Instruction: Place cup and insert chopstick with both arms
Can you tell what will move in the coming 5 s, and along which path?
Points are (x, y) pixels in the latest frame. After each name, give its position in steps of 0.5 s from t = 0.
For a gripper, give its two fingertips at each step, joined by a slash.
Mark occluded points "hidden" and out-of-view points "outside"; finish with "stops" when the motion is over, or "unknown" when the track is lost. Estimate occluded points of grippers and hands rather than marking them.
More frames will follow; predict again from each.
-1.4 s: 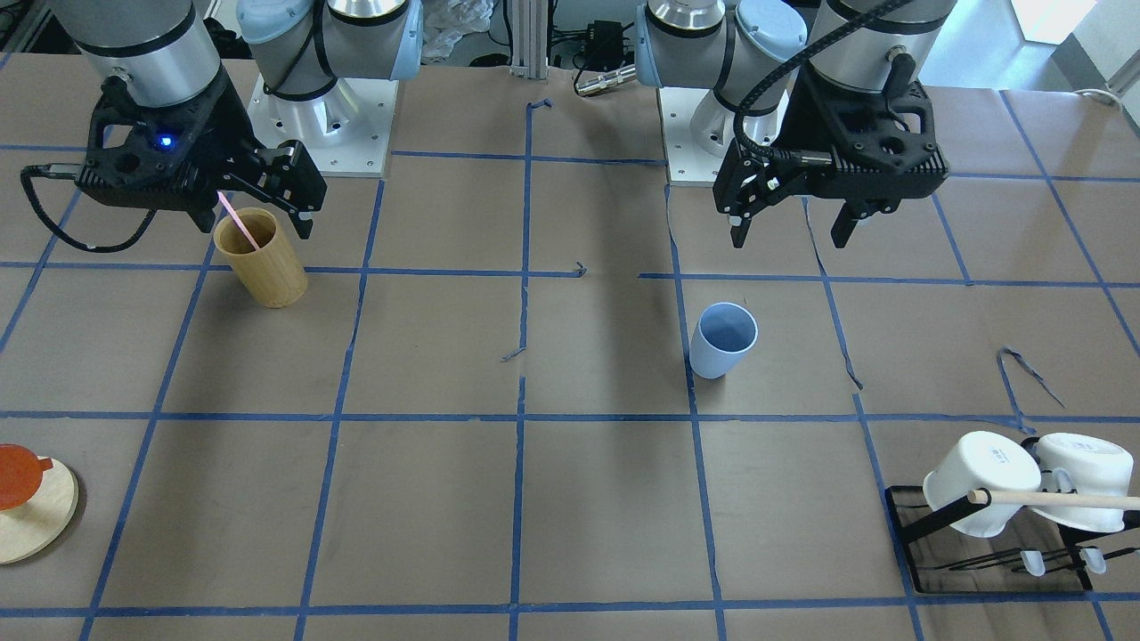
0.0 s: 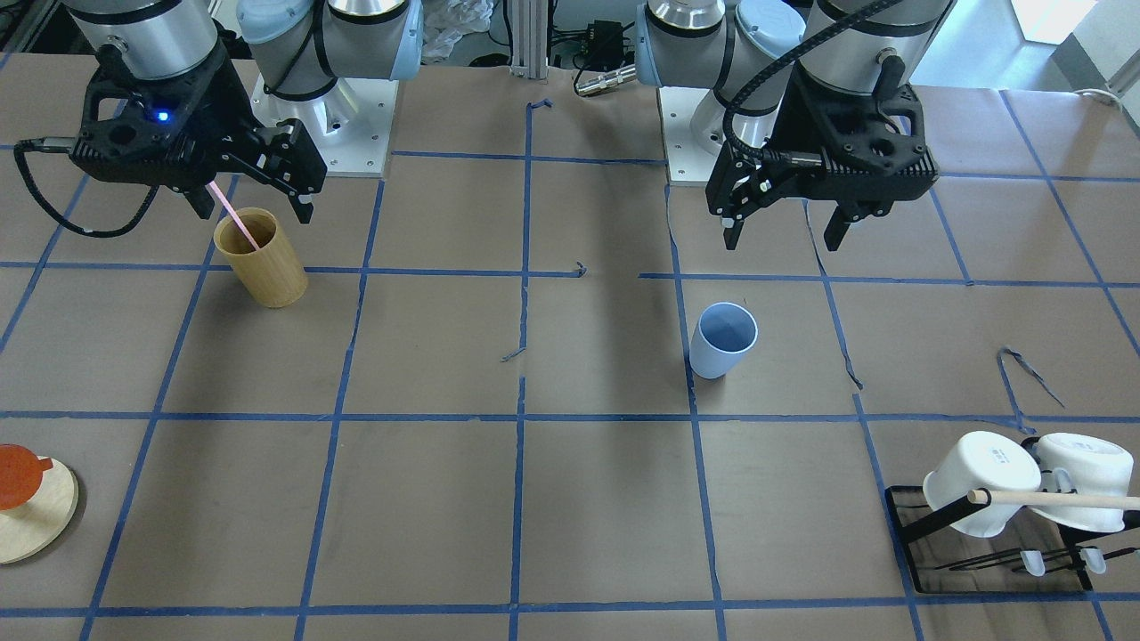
light blue cup: (721, 340) (721, 340) (721, 340) (721, 340) (721, 340) (721, 340) (719, 339) (716, 338) (682, 338) (615, 353) (545, 368)
robot's left gripper: (825, 245)/(733, 245) (824, 247)/(732, 246) (824, 246)/(732, 245) (903, 264)/(817, 264) (891, 315)/(825, 317) (816, 327)/(754, 328) (786, 327)/(733, 327) (753, 331)/(734, 330) (715, 333)/(712, 333) (599, 322)/(595, 322) (552, 347)/(549, 347)
robot's right gripper: (306, 218)/(215, 213) (307, 219)/(217, 214) (307, 230)/(218, 224) (304, 236)/(216, 230) (306, 228)/(220, 222) (245, 195)/(159, 193) (230, 185)/(152, 196) (228, 177)/(155, 192) (239, 170)/(170, 185) (241, 165)/(193, 175) (230, 167)/(205, 172)

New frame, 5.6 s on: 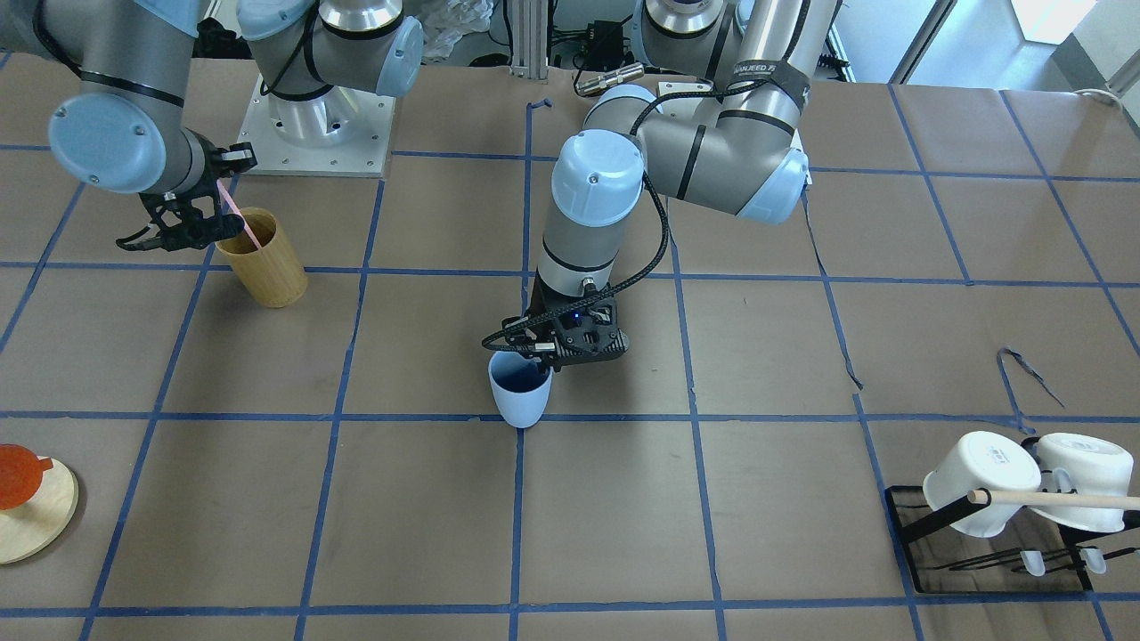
pink chopstick: (249, 233) (246, 230) (237, 216) (227, 198) (216, 174) (277, 208) (341, 244) (403, 261) (454, 270) (472, 287) (490, 303)
robot's left gripper: (551, 366)/(540, 368) (572, 358)/(523, 364) (659, 314)/(578, 316) (784, 244)/(701, 236) (817, 250)/(730, 243) stops
robot's right gripper: (227, 168)/(209, 172) (221, 169)/(211, 171) (208, 151)/(200, 153) (189, 114)/(182, 116) (179, 84)/(171, 85) (215, 116)/(207, 117) (298, 158)/(289, 160) (375, 175)/(367, 178) (426, 184)/(418, 187) (459, 202)/(452, 206) (464, 219)/(457, 222)

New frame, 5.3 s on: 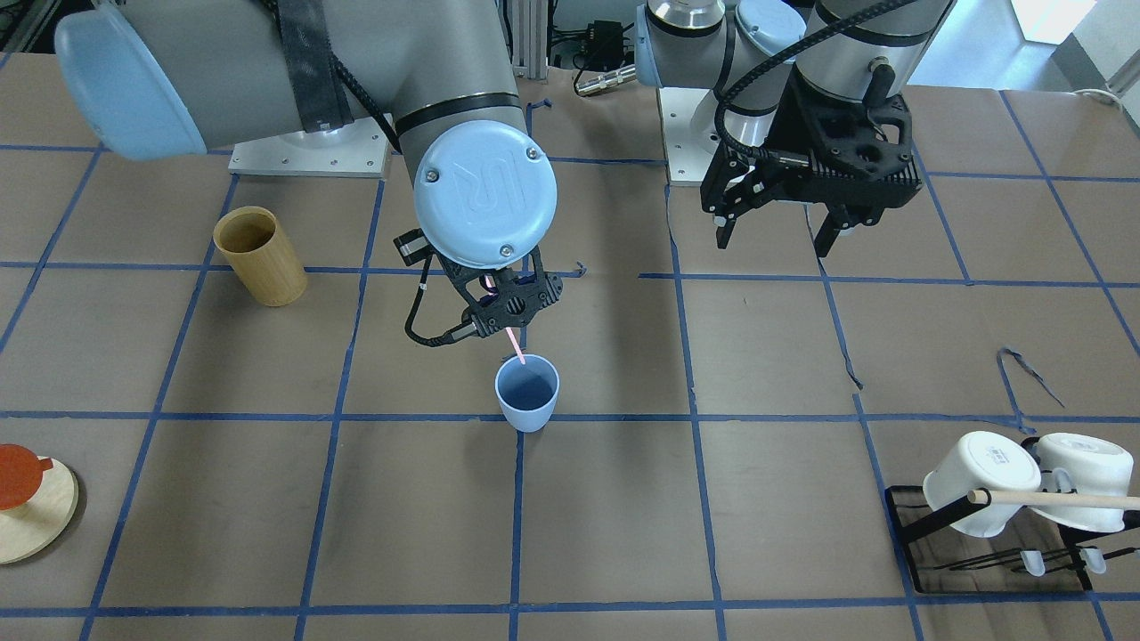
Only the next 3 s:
pink chopstick: (502, 313) (505, 330) (507, 347) (509, 354) stops
robot's right gripper: (462, 224)/(455, 227) (469, 241)/(462, 244) (481, 245)/(467, 252) (496, 211)/(439, 232) (414, 267)/(317, 286) (296, 341)/(193, 345) (298, 317)/(204, 320)

